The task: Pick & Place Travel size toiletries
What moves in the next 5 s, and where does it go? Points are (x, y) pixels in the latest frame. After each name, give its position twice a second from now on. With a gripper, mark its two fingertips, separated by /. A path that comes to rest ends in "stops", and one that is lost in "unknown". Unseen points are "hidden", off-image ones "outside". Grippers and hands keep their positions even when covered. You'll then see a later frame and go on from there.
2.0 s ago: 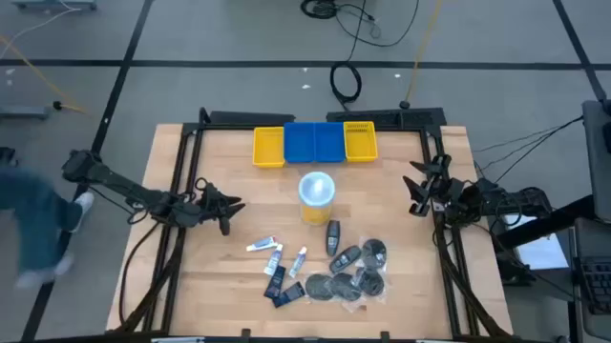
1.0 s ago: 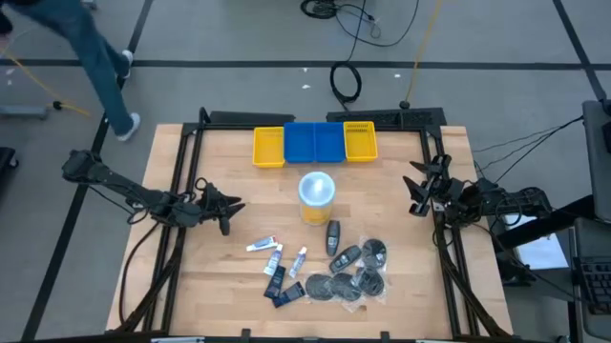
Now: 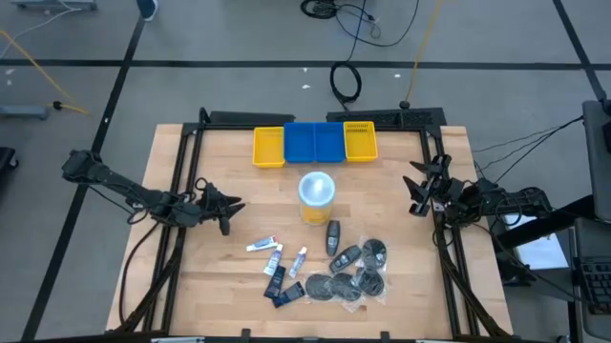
robot's left gripper: (243, 200)/(246, 205) (243, 200)/(246, 205) (243, 199)/(245, 205) (243, 195)/(246, 200) (242, 186)/(245, 191) stops
robot's right gripper: (397, 181)/(403, 168) (397, 181)/(403, 168) (397, 181)/(403, 168) (400, 179)/(404, 167) (387, 195)/(388, 183) (365, 226)/(364, 215) (358, 247)/(356, 233) (359, 259)/(355, 240) (357, 261)/(353, 242) (354, 262)/(350, 244) (354, 261)/(351, 251)

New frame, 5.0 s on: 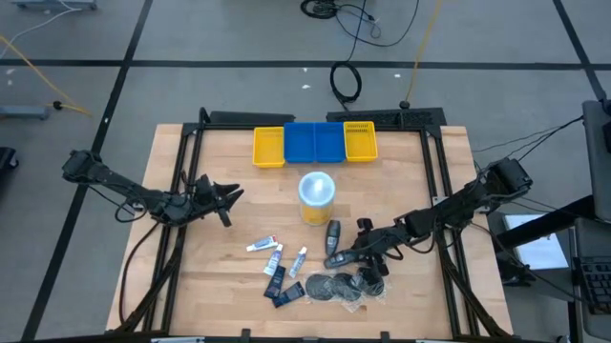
dark gray roll-on deodorant: (341, 258) (339, 257) (339, 255) (335, 255) (321, 262) stops
robot's left gripper: (242, 186)/(245, 191) (242, 186)/(245, 191) (242, 186)/(245, 191) (242, 186)/(245, 191) (244, 189)/(246, 195) (255, 217)/(256, 222) (289, 245)/(289, 252) (305, 257)/(304, 265) stops
robot's right gripper: (354, 261)/(351, 251) (353, 260)/(350, 250) (352, 256)/(349, 247) (354, 250)/(353, 246) (351, 256)/(349, 245) (345, 259)/(343, 246) (344, 259)/(342, 246) (344, 264)/(341, 251) (336, 269)/(334, 255) (327, 271)/(325, 256) (326, 270)/(323, 254)

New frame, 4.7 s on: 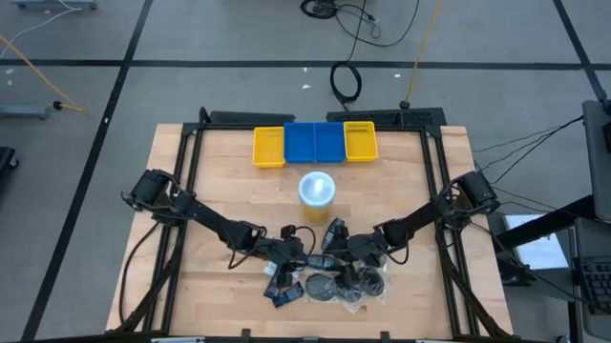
dark gray roll-on deodorant: (325, 263) (324, 261) (321, 262) (322, 263) (326, 256) (340, 234) (353, 205) (348, 171) (342, 146) (335, 142) (330, 145)
robot's left gripper: (307, 258)/(307, 265) (310, 257)/(310, 265) (310, 256)/(310, 263) (309, 247)/(309, 254) (304, 236)/(305, 243) (303, 234)/(304, 242) (306, 227)/(307, 234) stops
robot's right gripper: (326, 270)/(323, 254) (325, 269)/(323, 253) (323, 269)/(321, 257) (324, 270)/(322, 258) (329, 265)/(326, 253) (344, 246)/(343, 234) (356, 211)/(360, 199) (351, 172)/(357, 162) (341, 149)/(348, 141) (332, 145)/(340, 136) (330, 141)/(341, 129)

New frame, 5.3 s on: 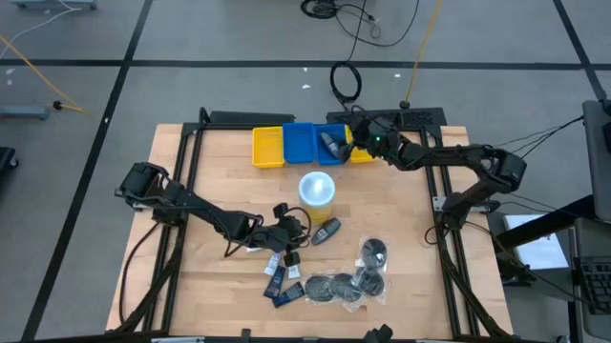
robot's left gripper: (308, 228)/(309, 235) (308, 222)/(310, 228) (308, 221)/(310, 228) (309, 223)/(310, 230) (311, 233)/(312, 240) (317, 237)/(318, 243) (317, 234)/(318, 240) (321, 235)/(322, 241) stops
robot's right gripper: (332, 134)/(343, 122) (333, 133)/(343, 121) (332, 136)/(342, 124) (339, 158)/(347, 144) (346, 197)/(350, 180) (346, 223)/(346, 205) (344, 232)/(343, 215) (341, 234)/(339, 218) (340, 233)/(339, 216) (343, 247)/(341, 230) (339, 241)/(337, 224)

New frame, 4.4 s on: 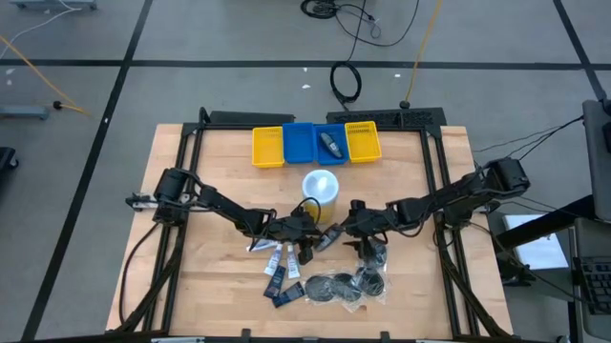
dark gray roll-on deodorant: (328, 237) (328, 239) (327, 240) (326, 243) (326, 245) (333, 244) (346, 229) (360, 211) (360, 183) (353, 161) (345, 147)
robot's right gripper: (342, 244)/(340, 227) (340, 243)/(338, 225) (338, 244)/(334, 227) (335, 248)/(330, 232) (333, 249)/(330, 237) (337, 249)/(333, 237) (354, 243)/(351, 231) (366, 219)/(368, 207) (361, 190)/(366, 179) (352, 167)/(359, 157) (344, 152)/(351, 144)

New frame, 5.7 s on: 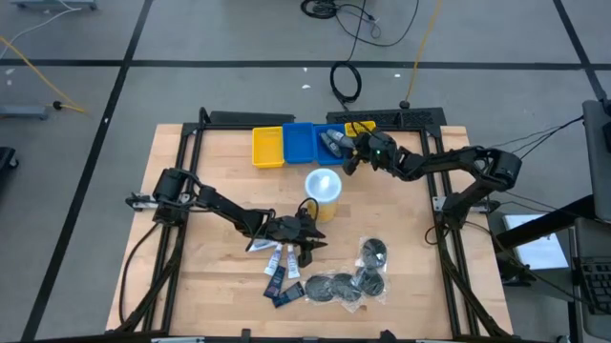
robot's right gripper: (340, 146)/(347, 139) (337, 144)/(344, 136) (334, 145)/(341, 137) (332, 147)/(341, 137) (335, 143)/(345, 132) (350, 169)/(357, 155) (361, 224)/(362, 209) (375, 256)/(373, 240) (385, 263)/(384, 247) (393, 266)/(394, 252) (391, 263)/(392, 250)

